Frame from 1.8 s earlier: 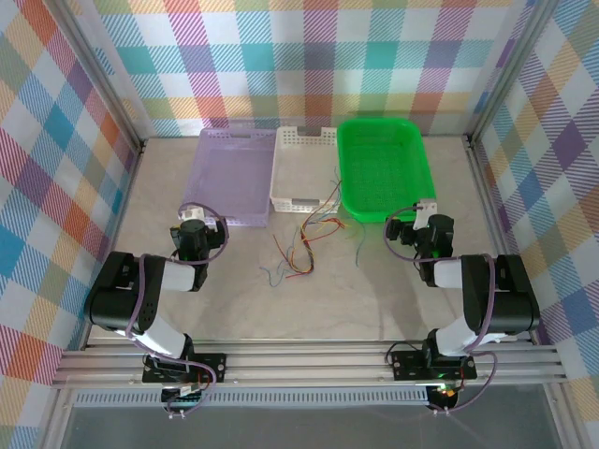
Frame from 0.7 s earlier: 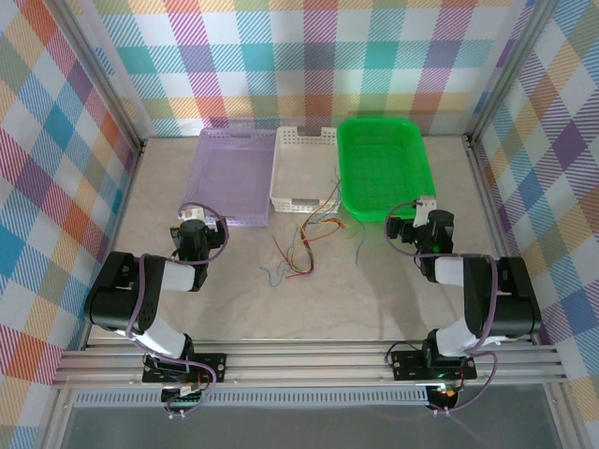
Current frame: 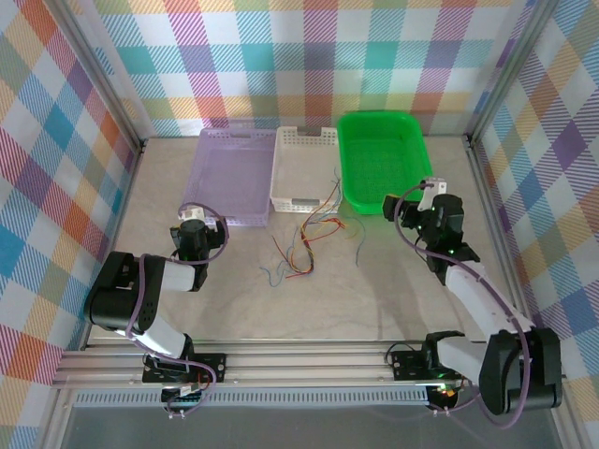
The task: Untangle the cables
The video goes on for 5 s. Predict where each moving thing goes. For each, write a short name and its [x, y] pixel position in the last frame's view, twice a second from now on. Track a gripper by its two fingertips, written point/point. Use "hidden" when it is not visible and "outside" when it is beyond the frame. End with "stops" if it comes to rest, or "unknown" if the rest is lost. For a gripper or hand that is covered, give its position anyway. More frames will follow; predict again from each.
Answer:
blue cable: [296, 253] [296, 253] [296, 253] [296, 253] [296, 253] [296, 253] [297, 253] [298, 253] [302, 254] [306, 257] [312, 262]
robot's left gripper: [185, 225]/[217, 220] [185, 225]/[217, 220] [185, 225]/[217, 220] [179, 217]/[212, 211] [175, 199]/[209, 191] [169, 240]/[198, 222] [184, 266]/[210, 246] [207, 289]/[226, 270] [240, 289]/[265, 277] [276, 272]/[301, 262] [289, 269]/[308, 262]
robot's right gripper: [391, 196]/[423, 198] [390, 203]/[414, 215] [350, 239]/[378, 241] [330, 257]/[358, 254] [318, 263]/[343, 259] [304, 258]/[321, 255] [309, 258]/[322, 256] [319, 256]/[320, 256] [318, 258]/[318, 258] [315, 254]/[315, 254] [313, 254]/[313, 254]

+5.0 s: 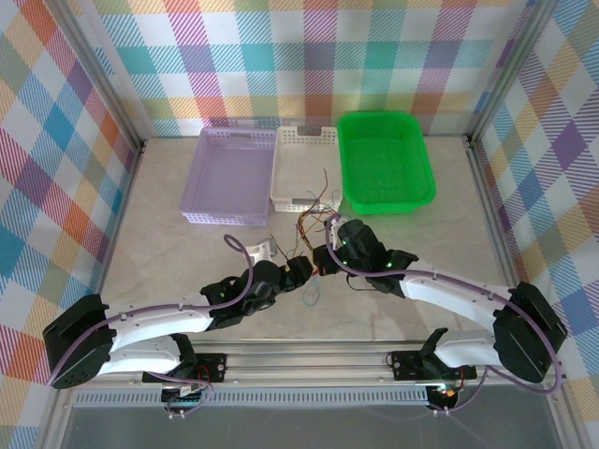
tangled multicoloured cable bundle: [309, 238] [305, 239] [303, 241] [301, 243] [297, 246] [295, 249] [298, 255] [300, 260] [298, 266] [296, 272] [292, 275]
yellow cable: [310, 236] [306, 238] [304, 239] [302, 241] [299, 243] [297, 245] [299, 250] [300, 254] [306, 260] [311, 266] [322, 264]
blue cable: [312, 262] [312, 265] [311, 267] [309, 270] [307, 273] [306, 276] [310, 280] [314, 284] [307, 288] [301, 292] [296, 294]
robot's left gripper: [289, 269]/[308, 262] [289, 259]/[296, 256] [281, 261]/[295, 254] [282, 262]/[295, 255] [292, 262]/[295, 261] [281, 261]/[281, 261] [284, 263]/[285, 263] [289, 261]/[291, 261] [280, 260]/[281, 260] [271, 261]/[272, 261] [268, 266]/[269, 266]
robot's right gripper: [313, 254]/[313, 254] [309, 258]/[309, 258] [307, 259]/[307, 259] [305, 261]/[305, 261] [304, 263]/[304, 263] [301, 265]/[301, 265] [296, 263]/[306, 262] [292, 269]/[303, 269] [291, 265]/[291, 265] [316, 260]/[316, 260] [347, 251]/[347, 251]

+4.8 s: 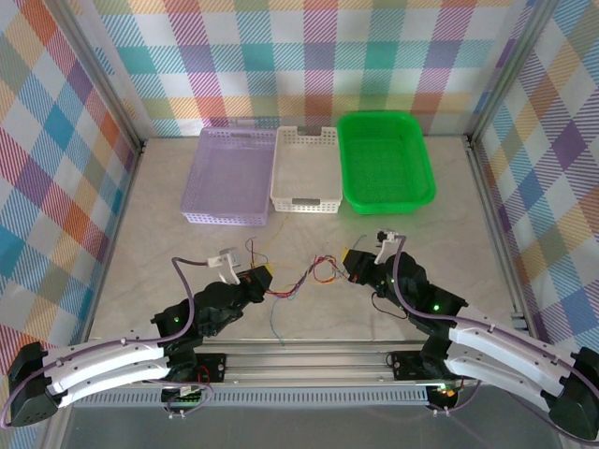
tangled multicoloured cable bundle: [295, 276] [288, 273] [280, 270] [279, 267] [287, 262] [295, 257] [302, 254] [308, 254] stops
yellow cable: [314, 269] [334, 256] [354, 242] [371, 223] [383, 195] [378, 171] [378, 163] [377, 168] [378, 176] [381, 175] [384, 170]
blue cable: [298, 294] [293, 293] [288, 293] [287, 291] [292, 286] [298, 280] [304, 276] [308, 278] stops
robot's left gripper: [268, 266]/[270, 266] [266, 266]/[266, 266] [242, 266]/[243, 266] [229, 265]/[230, 264] [242, 257]/[243, 256] [254, 251]/[255, 250] [264, 239]/[265, 238] [275, 240]/[276, 240] stops
robot's right gripper: [345, 251]/[345, 251] [354, 252]/[354, 252] [404, 220]/[404, 220] [432, 192]/[432, 192] [424, 155]/[424, 155] [395, 116]/[395, 116] [393, 113]/[393, 113] [386, 132]/[386, 132] [385, 154]/[385, 154] [385, 153]/[393, 156] [378, 142]/[394, 150]

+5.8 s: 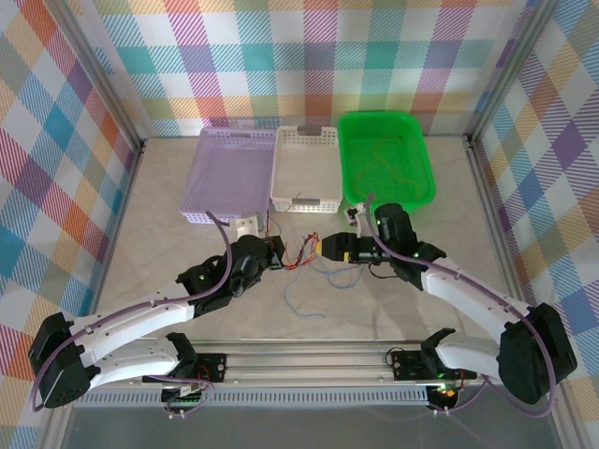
tangled multicoloured cable bundle: [308, 254] [308, 254] [308, 254] [308, 254] [308, 254] [302, 255] [288, 263] [261, 262] [256, 262] [252, 263] [249, 263]
blue cable: [311, 278] [312, 278] [314, 278] [314, 278] [314, 278] [319, 276] [342, 257] [346, 230] [328, 198] [310, 167] [305, 141]
robot's left gripper: [278, 239]/[279, 238] [283, 240]/[284, 240] [279, 241]/[280, 241] [279, 241]/[280, 241] [280, 242]/[280, 241] [270, 240]/[271, 239] [251, 250]/[252, 250] [221, 244]/[222, 244] stops
robot's right gripper: [319, 246]/[330, 248] [302, 250]/[312, 258] [306, 258]/[315, 258] [301, 290]/[313, 283] [290, 283]/[300, 277] [309, 267]/[309, 267] [370, 240]/[370, 240] [399, 215]/[399, 215] [420, 170]/[420, 170] [376, 139]/[376, 139] [333, 101]/[333, 101]

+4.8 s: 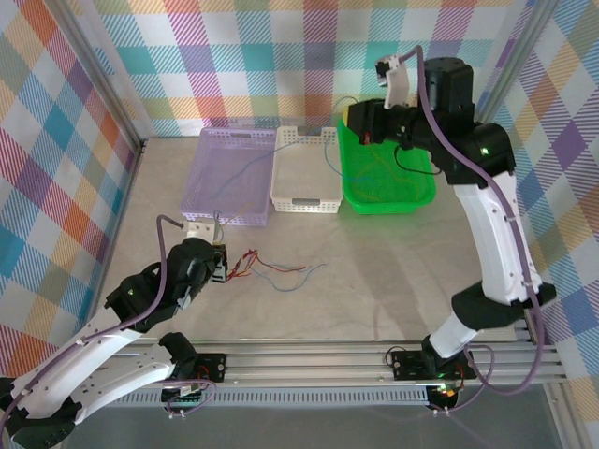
tangled multicoloured cable bundle: [249, 263] [249, 263] [251, 264] [251, 264] [251, 264] [252, 265] [253, 266] [254, 266] [256, 268] [262, 268] [267, 268]
blue cable: [299, 149] [314, 130] [314, 130] [310, 137] [306, 159] [303, 168] [300, 178] stops
robot's left gripper: [218, 244]/[219, 245] [219, 245]/[221, 245] [223, 245]/[224, 245] [223, 245]/[224, 245] [223, 245]/[224, 245] [223, 246]/[224, 246] [225, 247]/[226, 247] [226, 247]/[228, 247] [227, 248]/[228, 248] [238, 248]/[239, 248] [244, 252]/[245, 252]
robot's right gripper: [347, 112]/[347, 112] [316, 99]/[316, 99] [321, 90]/[321, 90] [314, 89]/[314, 89] [316, 120]/[316, 120] [319, 148]/[319, 148] [308, 177]/[308, 177] [297, 175]/[307, 175] [300, 126]/[322, 126] [291, 230]/[305, 223] [285, 282]/[298, 277]

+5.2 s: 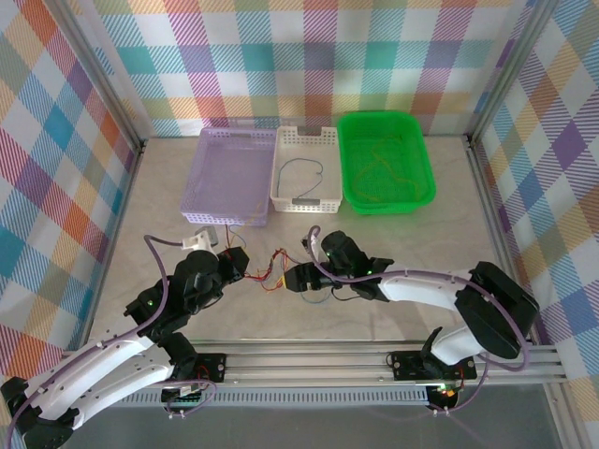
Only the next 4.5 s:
tangled multicoloured cable bundle: [270, 268] [268, 268] [268, 266] [327, 252] [317, 255] [317, 256] [316, 256] [316, 255] [318, 252] [320, 248]
robot's left gripper: [244, 251]/[245, 250] [242, 252]/[243, 252] [222, 266]/[223, 266] [219, 283]/[225, 281] [241, 282]/[260, 276] [275, 264]/[295, 262] [296, 261]/[315, 263] [299, 275]/[299, 275] [298, 275]/[298, 275] [307, 267]/[307, 267]
robot's right gripper: [283, 279]/[297, 275] [290, 268]/[290, 268] [332, 247]/[332, 247] [378, 237]/[378, 237] [355, 246]/[367, 247] [356, 239]/[371, 240] [353, 237]/[368, 238] [348, 237]/[363, 238] [328, 258]/[340, 258] [311, 261]/[319, 261]

